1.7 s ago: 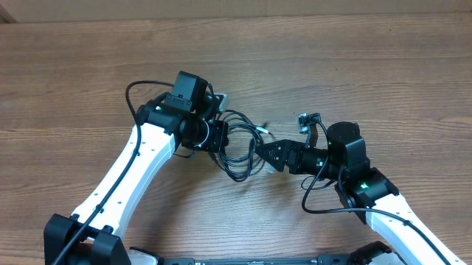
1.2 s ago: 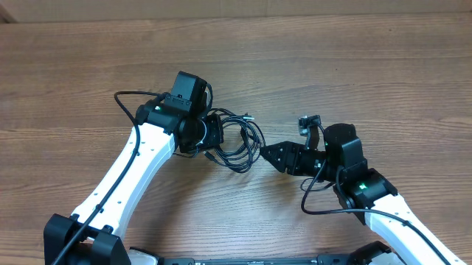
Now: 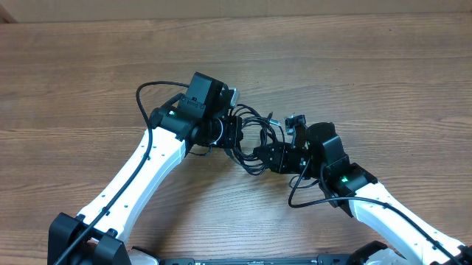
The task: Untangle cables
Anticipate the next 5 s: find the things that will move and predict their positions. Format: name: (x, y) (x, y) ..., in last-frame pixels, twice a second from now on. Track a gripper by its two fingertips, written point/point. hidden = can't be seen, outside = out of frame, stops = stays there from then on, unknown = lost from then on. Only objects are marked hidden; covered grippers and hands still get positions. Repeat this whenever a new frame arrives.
tangled black cable bundle: (251, 140) (245, 138) (239, 135) (240, 139) (247, 147) (249, 145) (248, 144) (247, 144) (245, 143) (243, 143) (240, 143)
robot's left gripper: (240, 137)/(241, 137) (216, 146)/(216, 146) (181, 143)/(181, 143) (225, 136)/(226, 136) (233, 139)/(233, 139) (239, 135)/(239, 135) (233, 137)/(233, 137) (232, 136)/(232, 136) (237, 136)/(237, 136) (242, 141)/(242, 141) (212, 140)/(212, 140)
robot's right gripper: (257, 153)/(258, 153) (253, 157)/(253, 157) (273, 141)/(274, 141) (251, 153)/(255, 151) (258, 146)/(264, 145) (259, 153)/(263, 152) (253, 158)/(255, 158) (252, 159)/(255, 159) (253, 151)/(253, 151) (252, 130)/(252, 130) (287, 117)/(287, 118)

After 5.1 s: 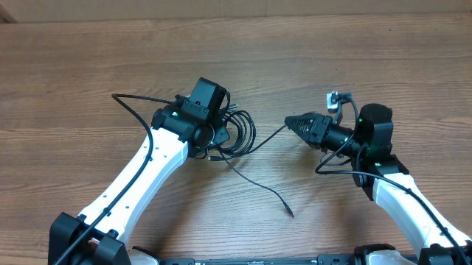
robot's left gripper: (211, 138)/(212, 138) (212, 134)/(212, 134) (223, 135)/(224, 135) (228, 137)/(228, 137) (222, 136)/(223, 136) (213, 133)/(215, 132) (209, 137)/(209, 137) (208, 138)/(208, 137) (207, 139)/(207, 139) (216, 144)/(216, 144) (194, 147)/(212, 131)
robot's right gripper: (287, 123)/(290, 125) (284, 144)/(292, 147) (267, 144)/(274, 142) (254, 139)/(254, 139) (271, 130)/(271, 130) (283, 148)/(291, 156) (280, 151)/(295, 164) (272, 152)/(284, 182) (256, 134)/(266, 163) (258, 129)/(263, 153) (262, 147)/(263, 147)

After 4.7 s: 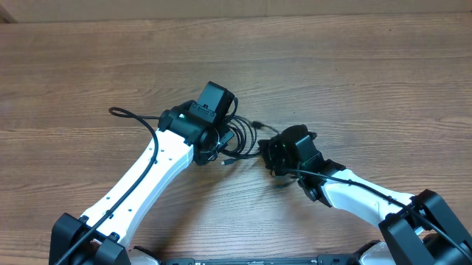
tangled black cable bundle: (240, 141) (245, 146) (249, 151) (250, 152) (250, 152) (253, 153) (247, 142) (231, 138) (229, 137) (243, 140) (249, 139)
robot's left gripper: (214, 144)/(215, 144) (179, 144)/(203, 126) (206, 126)/(237, 135) (216, 128)/(243, 144) (237, 126)/(252, 144) (247, 130)/(260, 149) (232, 126)/(233, 127) (179, 135)/(179, 135) (186, 138)/(199, 127) (194, 143)/(209, 132) (213, 154)/(226, 146)
robot's right gripper: (262, 145)/(263, 146) (270, 141)/(271, 142) (272, 134)/(272, 134) (269, 136)/(269, 136) (269, 136)/(269, 136) (269, 136)/(269, 136) (270, 134)/(270, 134) (283, 148)/(283, 149) (300, 146)/(306, 150) (287, 139)/(309, 156) (288, 148)/(310, 168)

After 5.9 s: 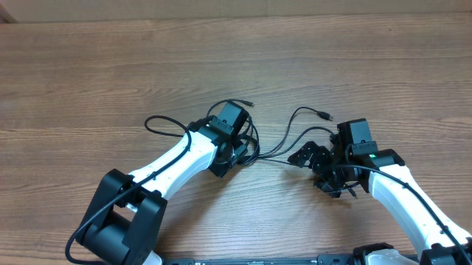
tangled black cable bundle: (257, 140) (259, 142) (261, 143) (263, 144) (264, 145) (265, 146) (266, 146) (270, 146) (261, 149) (257, 149) (258, 145)
robot's left gripper: (224, 166)/(236, 154) (225, 156)/(225, 156) (223, 153)/(223, 152) (219, 126)/(224, 123) (213, 138)/(225, 130) (220, 161)/(232, 153) (238, 160)/(239, 160) (240, 146)/(240, 146) (233, 133)/(233, 133) (208, 145)/(217, 138) (166, 155)/(182, 140)
robot's right gripper: (291, 162)/(315, 183) (276, 171)/(296, 186) (273, 172)/(288, 184) (279, 183)/(301, 200) (271, 138)/(284, 153) (287, 150)/(311, 169) (291, 149)/(315, 168) (284, 155)/(308, 174) (267, 159)/(291, 170) (257, 152)/(283, 157) (234, 183)/(257, 164)

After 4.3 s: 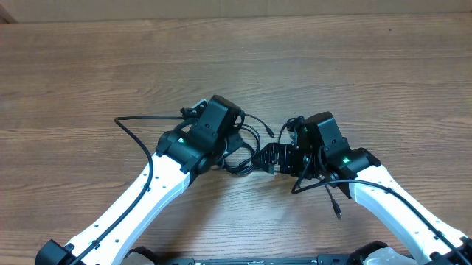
tangled black cable bundle: (256, 151) (258, 147) (259, 146) (259, 150) (236, 160) (242, 158) (246, 166) (253, 164) (257, 153) (254, 160) (250, 167)
robot's left gripper: (225, 141)/(229, 138) (181, 150)/(195, 138) (164, 156)/(181, 140) (163, 157)/(182, 140) (162, 156)/(188, 139) (180, 141)/(202, 136) (198, 149)/(211, 164) (204, 144)/(214, 166) (206, 136)/(216, 164) (209, 126)/(217, 161) (231, 131)/(233, 170)
robot's right gripper: (256, 161)/(282, 166) (245, 166)/(269, 159) (227, 179)/(242, 159) (238, 173)/(238, 173) (219, 158)/(219, 158) (224, 154)/(224, 154) (234, 148)/(234, 148) (238, 147)/(238, 147) (245, 139)/(245, 139) (244, 153)/(244, 153) (244, 154)/(244, 154)

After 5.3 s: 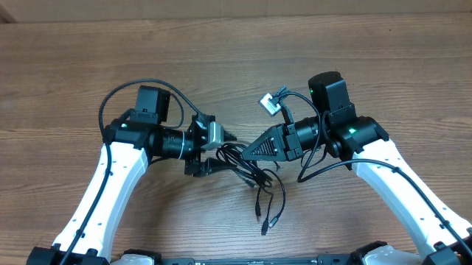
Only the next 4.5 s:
tangled black cable bundle: (249, 171) (248, 167) (244, 160) (245, 150) (248, 145) (243, 141) (233, 136) (235, 146) (238, 153) (240, 154)
robot's left gripper: (235, 144)/(236, 164) (232, 156)/(232, 156) (225, 154)/(225, 154) (226, 142)/(226, 142) (239, 142)/(239, 142) (223, 132)/(225, 133) (212, 128)/(212, 128) (216, 147)/(216, 147) (224, 154)/(224, 154) (224, 154)/(224, 154)
robot's right gripper: (245, 156)/(245, 156) (243, 138)/(248, 135) (270, 134)/(292, 133) (270, 137)/(293, 136) (265, 125)/(291, 127) (305, 131)/(332, 141) (280, 135)/(302, 133) (257, 140)/(272, 125) (256, 147)/(262, 130) (254, 145)/(261, 127)

